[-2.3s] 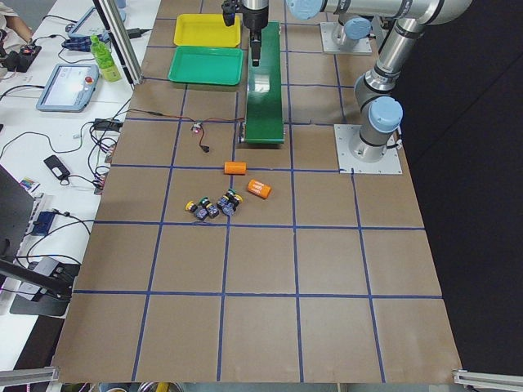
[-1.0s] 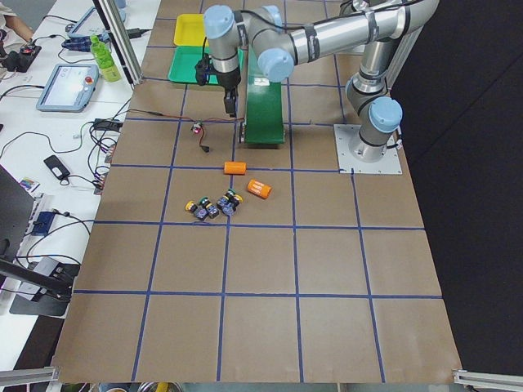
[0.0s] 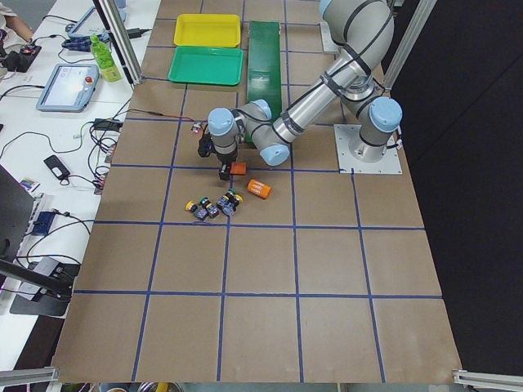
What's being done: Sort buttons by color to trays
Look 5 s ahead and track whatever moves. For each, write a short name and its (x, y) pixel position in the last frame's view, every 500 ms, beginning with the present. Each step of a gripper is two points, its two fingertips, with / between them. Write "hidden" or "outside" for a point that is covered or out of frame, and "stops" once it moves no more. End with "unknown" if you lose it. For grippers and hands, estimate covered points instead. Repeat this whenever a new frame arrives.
plain orange cylinder: (235, 168) (235, 167) (246, 147) (260, 125) (264, 116) (264, 114) (264, 111) (264, 107) (264, 105) (264, 102) (264, 99)
orange cylinder with white print: (259, 189) (259, 189) (259, 189) (259, 189) (259, 189) (259, 189) (259, 189) (259, 189) (259, 185) (258, 181) (260, 163)
robot's left gripper: (228, 179)/(234, 161) (230, 175)/(233, 164) (234, 142)/(239, 133) (253, 119)/(262, 114) (258, 116)/(269, 113) (252, 115)/(271, 108) (247, 150)/(262, 135) (255, 194)/(264, 174) (257, 200)/(266, 181) (257, 192)/(263, 182) (251, 162)/(260, 155)

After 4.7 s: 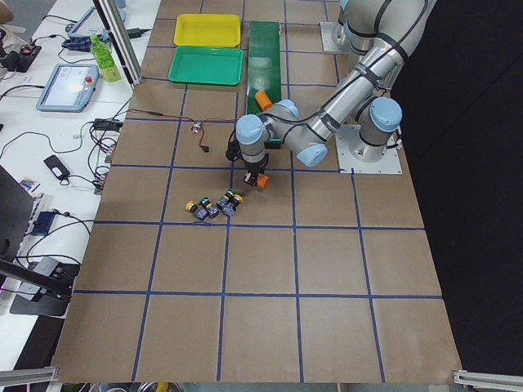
plain orange cylinder: (264, 101) (264, 98) (264, 94) (264, 91) (264, 89) (264, 86) (264, 83) (264, 81) (264, 79) (264, 76) (264, 73)
orange cylinder with white print: (258, 180) (261, 155) (265, 130) (264, 116) (259, 115) hidden hidden (266, 105) (264, 103) (265, 100) (266, 97)
robot's left gripper: (255, 185)/(261, 175) (249, 149)/(259, 143) (256, 115)/(267, 113) (261, 118)/(271, 116) (246, 116)/(266, 112) (238, 136)/(257, 125) (229, 184)/(241, 166) (199, 208)/(211, 189) (186, 223)/(196, 204) stops

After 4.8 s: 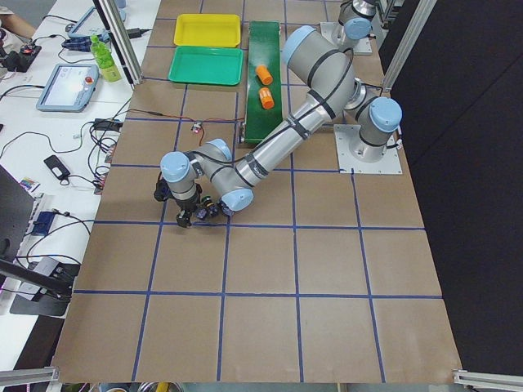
plain orange cylinder: (264, 74) (264, 72) (264, 69) (264, 67) hidden hidden hidden hidden hidden hidden (264, 49)
orange cylinder with white print: (266, 98) (266, 95) (266, 92) (266, 90) hidden hidden (266, 79) hidden hidden hidden (266, 70)
yellow push button: (196, 210) (196, 206) (195, 203) (200, 192) (233, 146) (254, 120) (261, 115) (265, 112) (265, 109) (265, 106) (265, 103)
robot's left gripper: (189, 224)/(198, 204) (191, 223)/(200, 202) (194, 217)/(198, 208) (193, 193)/(199, 184) (226, 137)/(233, 129) (259, 121)/(261, 112) (264, 118)/(263, 110) (262, 120)/(260, 105) (237, 139)/(235, 121) (211, 188)/(218, 168) (205, 203)/(218, 185)

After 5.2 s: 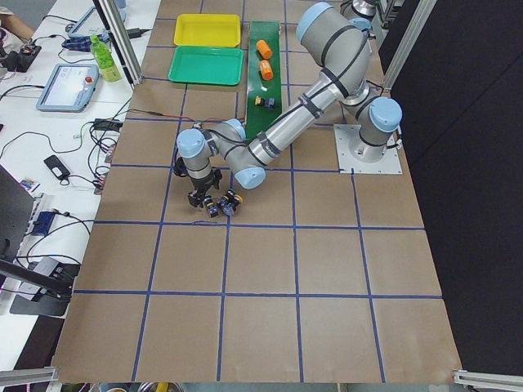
plain orange cylinder: (264, 49) (264, 47) (264, 45) (264, 43) (264, 41) (264, 39) (264, 37) (264, 35) (263, 33) (263, 31) (263, 29)
orange cylinder with white print: (266, 70) (266, 68) (266, 65) hidden hidden hidden hidden hidden (266, 52) stops
yellow push button: (265, 102) (265, 99) (265, 96) hidden hidden hidden (265, 85) (265, 83) hidden hidden (265, 77)
green push button: (210, 206) (210, 205) (210, 204) (226, 168) (242, 132) (252, 119) (260, 112) (263, 108) (262, 106) (263, 103) (263, 101)
robot's left gripper: (202, 206)/(217, 189) (203, 211)/(218, 195) (206, 208)/(213, 201) (206, 176)/(210, 170) (236, 134)/(237, 128) (263, 113)/(262, 107) (260, 119)/(259, 111) (251, 125)/(249, 109) (237, 158)/(239, 139) (221, 196)/(227, 176) (216, 203)/(225, 184)

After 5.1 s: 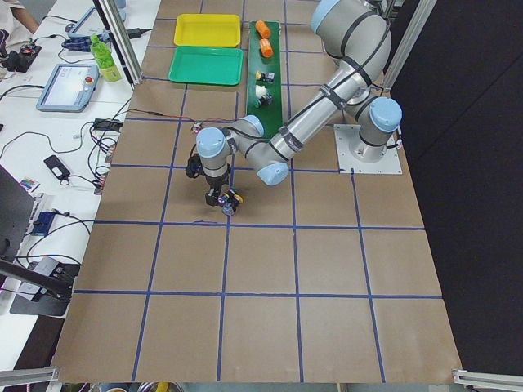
plain orange cylinder: (263, 29) (263, 27) (262, 25) (261, 24) (260, 22) (259, 20) (258, 19) (257, 18) (256, 17) (255, 16) hidden
orange cylinder with white print: (266, 48) (266, 46) (266, 44) (266, 41) (266, 39) (266, 37) (266, 35) (266, 33) hidden hidden (266, 26)
yellow push button: (265, 77) (265, 74) (265, 72) (265, 70) (265, 67) (265, 65) (265, 63) (265, 60) hidden hidden hidden
green push button: (263, 100) (263, 98) (263, 95) (263, 93) (263, 90) (263, 88) (263, 85) (263, 82) (263, 79) (263, 77) (263, 74)
green push button: (227, 197) (227, 197) (227, 197) (227, 197) (227, 197) (226, 197) (225, 194) (224, 169) (237, 136) (254, 108) (258, 110)
robot's left gripper: (216, 203)/(226, 184) (221, 202)/(234, 184) (222, 202)/(235, 185) (220, 202)/(234, 185) (220, 202)/(234, 185) (220, 203)/(234, 186) (221, 203)/(235, 187) (219, 189)/(229, 174) (235, 139)/(239, 123) (257, 113)/(257, 100) (259, 116)/(258, 101)
robot's right gripper: outside outside outside outside outside (269, 11)/(270, 0) (262, 24)/(265, 13) (260, 39)/(263, 28) (259, 46)/(262, 35) (262, 53)/(265, 42) (262, 60)/(266, 49)

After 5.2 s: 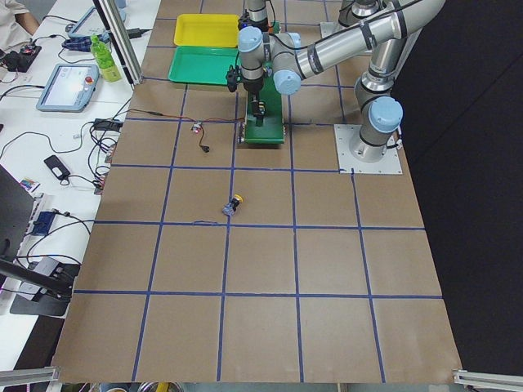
orange cylinder with white print: (266, 26) (267, 25) (266, 22) (266, 19) (266, 17) (265, 15) (263, 15) stops
yellow push button: hidden (261, 41) (245, 27) (230, 16) (226, 28) (224, 34) stops
green push button: (263, 73) hidden hidden (263, 66) (263, 63) (263, 61) (263, 59) (263, 57) hidden hidden hidden
green push button: (260, 111) (261, 107) (261, 104) (261, 101) (261, 98) (261, 95) (261, 93) (261, 91) hidden hidden hidden
yellow push button: (233, 205) (233, 205) (233, 205) (233, 205) (233, 205) (233, 205) (233, 204) (237, 193) (250, 147) (261, 111) (263, 109)
robot's left gripper: (256, 116)/(254, 101) (241, 139)/(241, 120) (227, 181)/(237, 162) (221, 201)/(234, 184) (221, 209)/(234, 192) (222, 210)/(236, 193) (224, 212)/(238, 195) (228, 207)/(239, 193) (239, 152)/(244, 136) (262, 120)/(261, 107) (263, 119)/(261, 106)
robot's right gripper: (263, 60)/(266, 51) (261, 52)/(262, 48) (241, 26)/(243, 22) (226, 20)/(229, 16) (222, 26)/(224, 22) (221, 28)/(226, 19) (227, 20)/(232, 11) (248, 16)/(250, 6) (265, 29)/(266, 19) (266, 37)/(267, 28) (266, 47)/(266, 38)

